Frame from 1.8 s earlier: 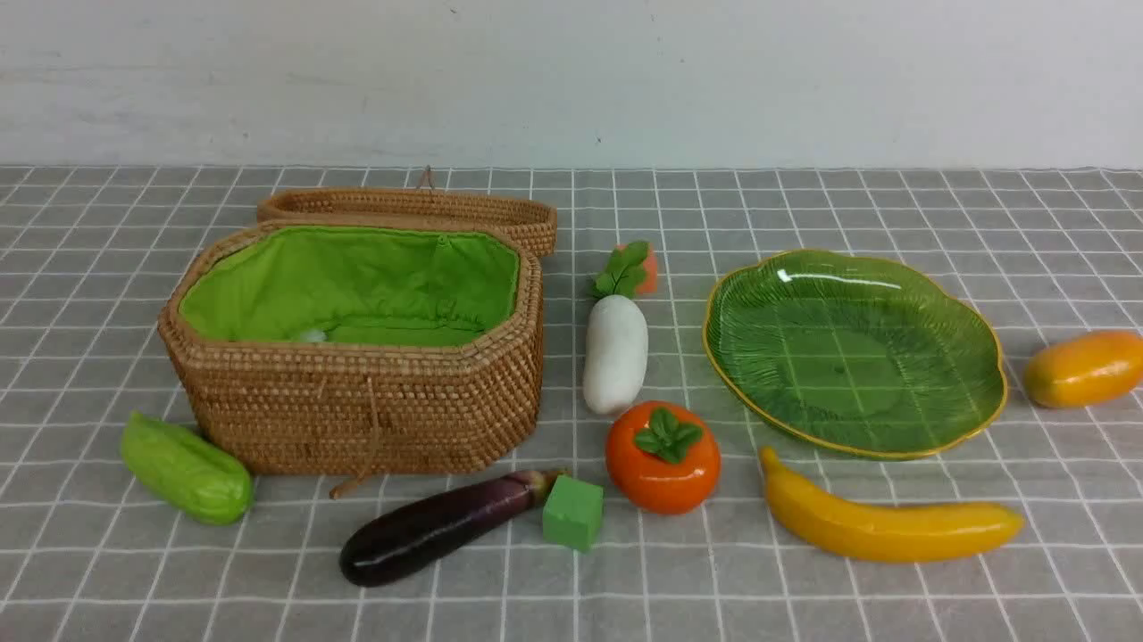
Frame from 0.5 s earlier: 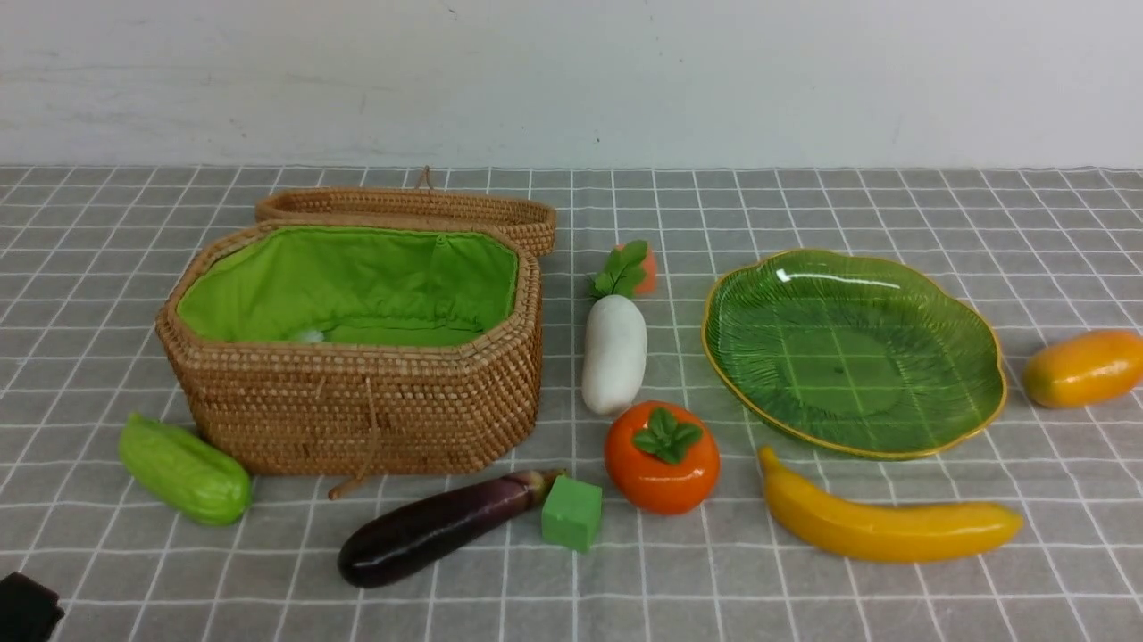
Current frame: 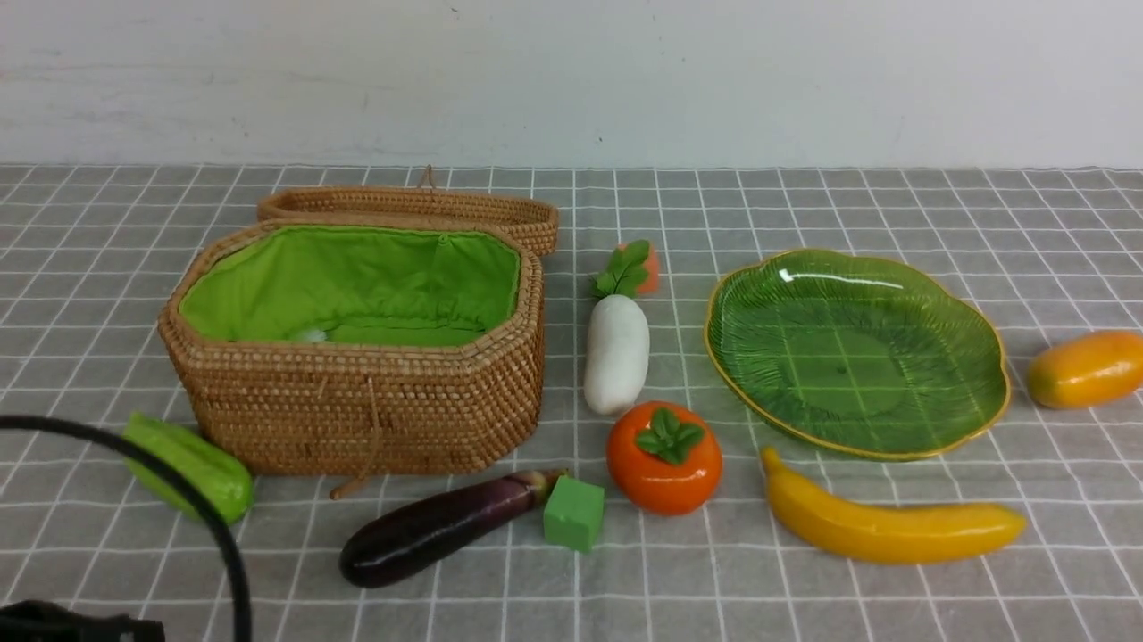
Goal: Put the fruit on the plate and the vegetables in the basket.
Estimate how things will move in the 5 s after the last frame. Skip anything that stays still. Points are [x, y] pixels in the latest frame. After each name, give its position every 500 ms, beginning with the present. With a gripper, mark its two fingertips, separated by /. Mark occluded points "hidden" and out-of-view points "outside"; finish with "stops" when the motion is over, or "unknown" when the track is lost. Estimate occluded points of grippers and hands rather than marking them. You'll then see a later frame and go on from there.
green cucumber: [186, 469] [186, 469] [186, 469] [186, 469] [181, 469] [179, 468] [162, 482] [119, 437] [245, 269] [343, 265] [345, 322]
orange mango: [1089, 367] [1089, 367] [1089, 367] [1089, 367] [1089, 367] [1089, 367] [1089, 367] [1089, 367] [1093, 372] [1105, 388] [1109, 391]
robot's left gripper: outside [161, 523]/[161, 523] [133, 487]/[142, 478] [114, 502]/[176, 436] [125, 499]/[179, 443] [127, 500]/[185, 441] [132, 499]/[186, 441] [106, 465]/[157, 429] [179, 173]/[239, 196] [339, 229]/[367, 277] [298, 182]/[356, 234]

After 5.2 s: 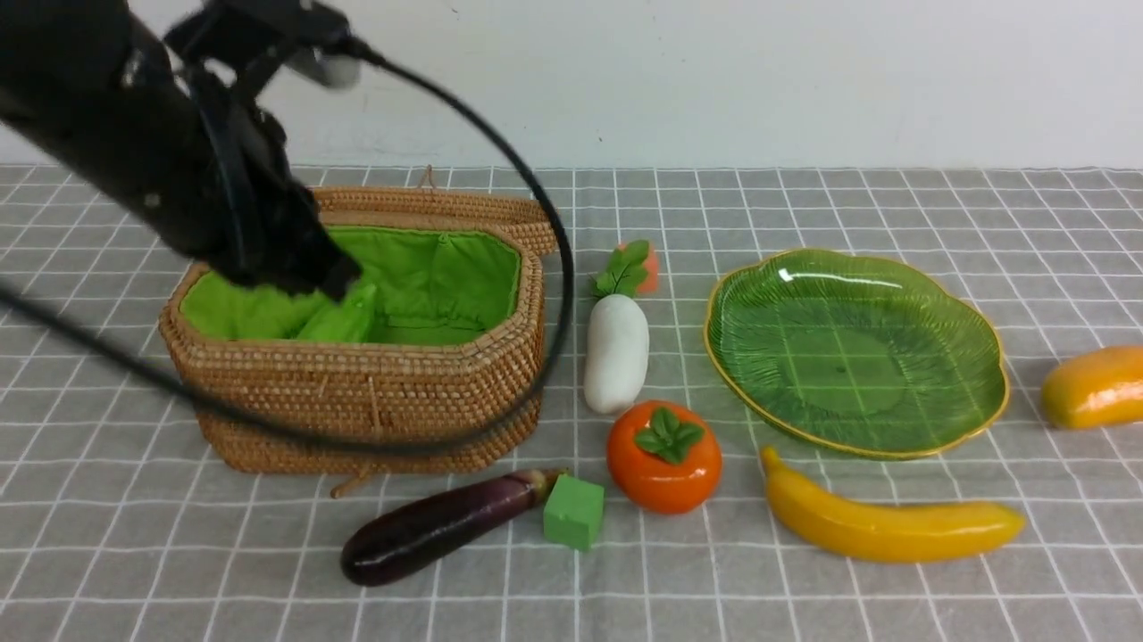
purple eggplant: [443, 526] [443, 526] [434, 510] [426, 452] [410, 201] [366, 259] hidden hidden hidden hidden hidden
orange persimmon: [663, 458] [663, 458] [663, 458] [663, 458] [663, 458] [663, 458] [663, 458] hidden [648, 440] hidden [829, 357]
robot's left gripper: [316, 303]/[320, 305] [398, 520]/[440, 572] [388, 502]/[431, 559] [379, 514]/[410, 564] [299, 161]/[331, 226] [250, 196]/[304, 286] [574, 391]/[581, 396] [682, 431]/[720, 519] [660, 418]/[694, 496] [691, 393]/[732, 453] [839, 333]/[896, 375]

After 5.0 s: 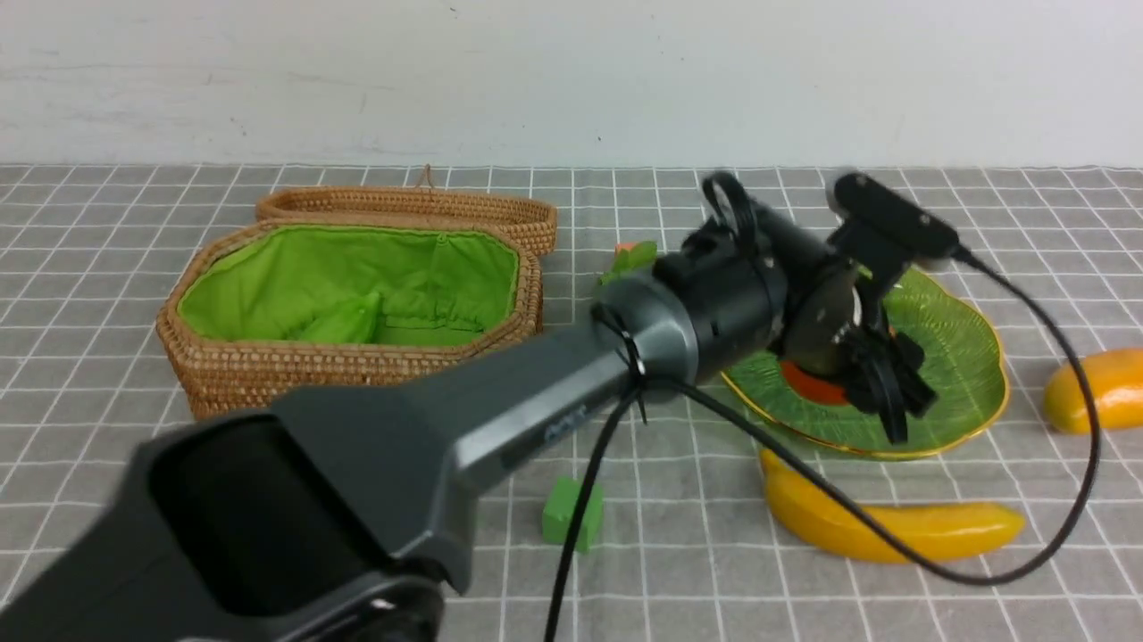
orange persimmon: [829, 357] [856, 379] [884, 400] [889, 405] stops
white radish with leaves: [616, 337] [616, 337] [616, 337] [618, 276] [621, 199] [516, 121] [455, 193] [394, 264] [345, 321] stops
yellow banana: [882, 523] [882, 523] [882, 523] [882, 523] [882, 523] [882, 523] [882, 523] [882, 523] [882, 523] [893, 533] [904, 544]
robot's left gripper: [839, 333]/[896, 375] [840, 308]/[919, 365] [640, 308]/[692, 336] [587, 332]/[651, 369] [609, 355]/[659, 383] [450, 142]/[497, 203] [321, 239]/[341, 299] [277, 215]/[341, 264] [224, 378]/[224, 378] [101, 591]/[101, 591] [133, 602]/[133, 602]
robot's right gripper: outside outside outside outside outside outside outside outside [941, 501]/[961, 480] [858, 558]/[887, 507] [854, 579]/[870, 543]

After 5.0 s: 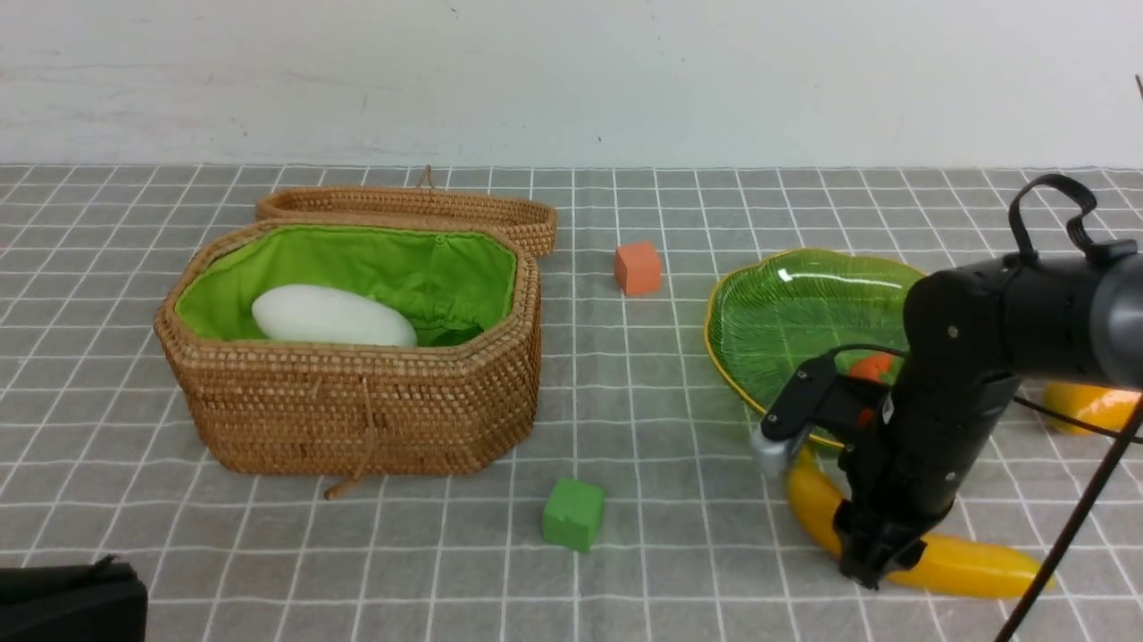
orange persimmon: [897, 403] [897, 381] stops
yellow banana: [904, 544] [846, 366] [820, 334] [793, 348] stops
orange mango: [1109, 391] [1109, 391] [1109, 391] [1109, 391] [1109, 391] [1122, 383] [1116, 325] [903, 272] [897, 290] [883, 297] [877, 300]
robot's left gripper: [133, 602]/[133, 602] [129, 521]/[129, 521] [135, 544]/[135, 544] [150, 568]/[150, 568] [163, 620]/[163, 620] [165, 624]/[166, 625] [164, 612]/[165, 614] [132, 497]/[133, 500] [102, 437]/[102, 437] outside outside
robot's right gripper: [854, 579]/[870, 543] [762, 344]/[798, 332] [765, 304]/[802, 308] [922, 243]/[1009, 248] [1105, 357]/outside [1067, 393]/[1136, 428] [1054, 333]/[1122, 358] [848, 292]/[918, 293] [923, 273]/[970, 270] outside outside

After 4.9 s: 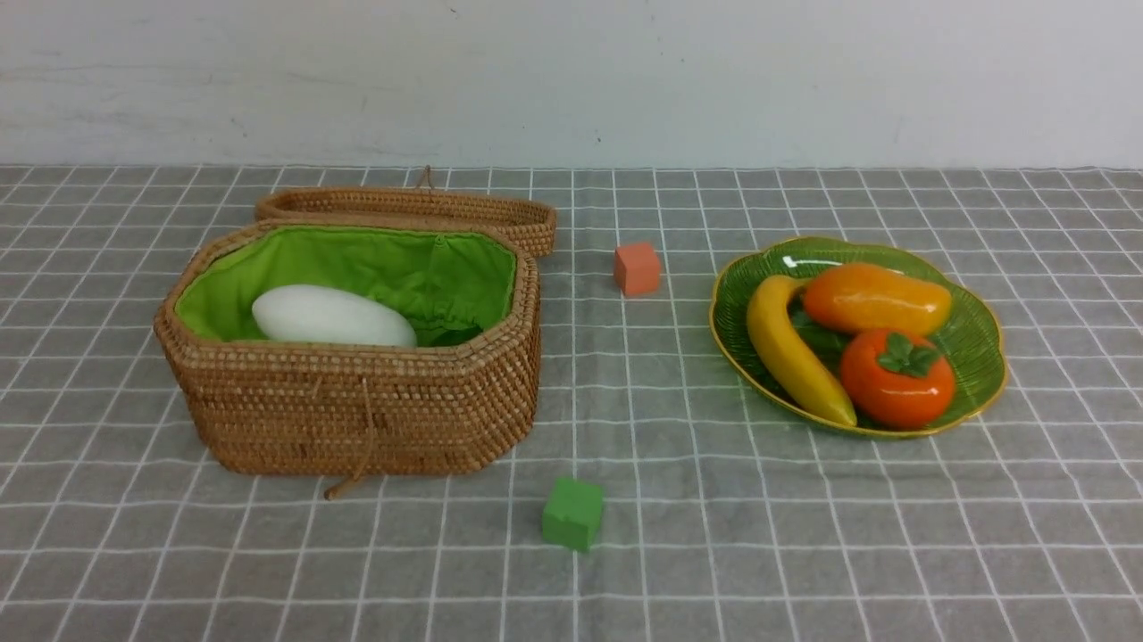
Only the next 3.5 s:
robot's left gripper: outside outside outside outside [50, 614]/[50, 614] outside stops

